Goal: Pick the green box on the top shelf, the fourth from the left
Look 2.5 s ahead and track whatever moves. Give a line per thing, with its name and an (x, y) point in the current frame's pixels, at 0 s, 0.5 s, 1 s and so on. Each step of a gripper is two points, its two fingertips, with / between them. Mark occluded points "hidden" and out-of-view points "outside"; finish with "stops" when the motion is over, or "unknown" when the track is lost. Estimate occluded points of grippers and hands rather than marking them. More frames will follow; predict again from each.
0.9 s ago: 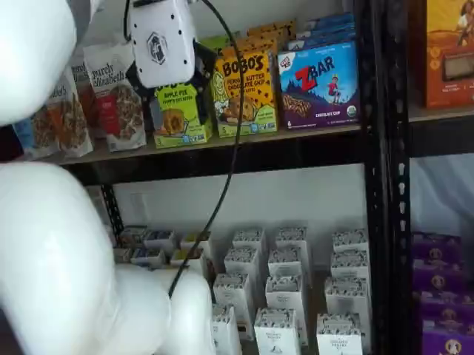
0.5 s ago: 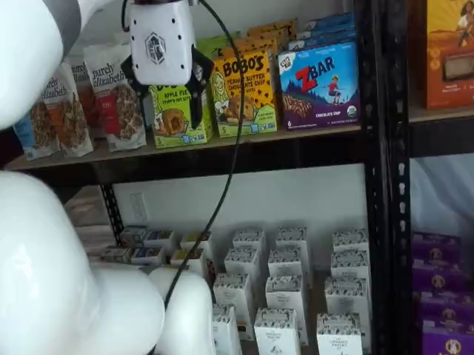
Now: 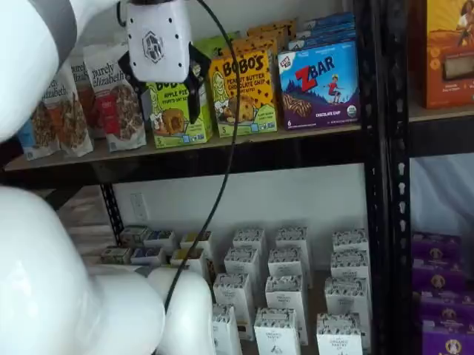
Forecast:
white gripper with black fingers: (146, 124)/(193, 123) (147, 115)/(195, 112) (146, 109)/(191, 102) (145, 102)/(187, 93) (143, 94)/(183, 84) (140, 83)/(179, 73)

